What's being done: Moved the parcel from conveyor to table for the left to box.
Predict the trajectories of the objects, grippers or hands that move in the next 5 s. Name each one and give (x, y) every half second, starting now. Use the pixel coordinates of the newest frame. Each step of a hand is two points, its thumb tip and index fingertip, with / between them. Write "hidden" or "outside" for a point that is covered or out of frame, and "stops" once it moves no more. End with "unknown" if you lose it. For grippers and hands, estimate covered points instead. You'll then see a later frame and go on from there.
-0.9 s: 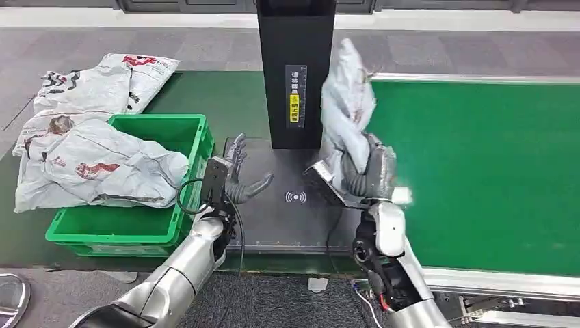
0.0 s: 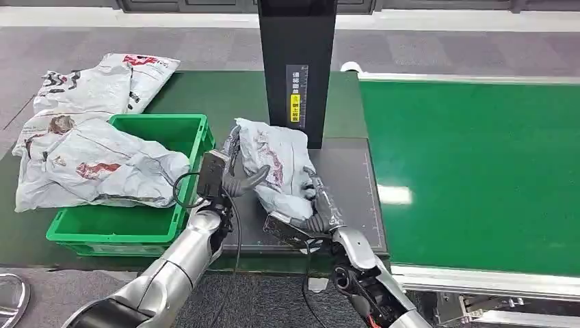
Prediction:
white plastic mailer parcel: (276, 168) (282, 181) (287, 193) (290, 202) (291, 205) (280, 181) (255, 125) (206, 115) (152, 138) (143, 170) (143, 178)
left robot hand: (268, 168)/(238, 128) (278, 175)/(252, 130) (288, 182)/(266, 132) (295, 187)/(275, 145) (299, 190)/(278, 174) (287, 166)/(266, 159) (258, 110)/(238, 98) (206, 96)/(188, 85) (151, 113)/(135, 106) (148, 143)/(128, 139) (132, 116)/(104, 94)
right robot hand: (286, 192)/(305, 169) (318, 180)/(347, 155) (349, 168)/(388, 141) (369, 160)/(414, 132) (371, 160)/(417, 130) (373, 160)/(420, 129) (377, 158)/(427, 127) (377, 161)/(428, 131) (374, 167)/(425, 136) (369, 166)/(418, 132) (367, 167)/(416, 133)

